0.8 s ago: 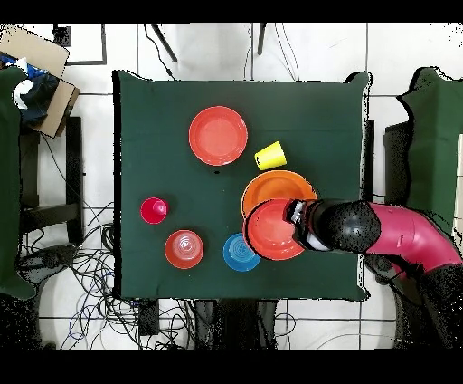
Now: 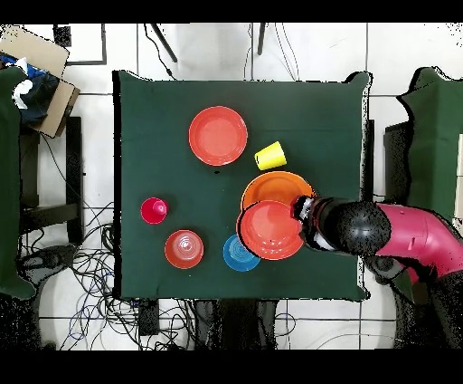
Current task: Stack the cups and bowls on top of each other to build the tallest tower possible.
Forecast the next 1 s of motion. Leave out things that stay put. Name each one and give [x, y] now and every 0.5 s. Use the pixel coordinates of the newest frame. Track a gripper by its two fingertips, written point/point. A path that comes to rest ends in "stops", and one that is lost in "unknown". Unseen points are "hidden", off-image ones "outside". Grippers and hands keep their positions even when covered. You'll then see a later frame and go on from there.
gripper: [300, 204]/[314, 210] [302, 201]/[317, 207] [290, 194]/[307, 199]

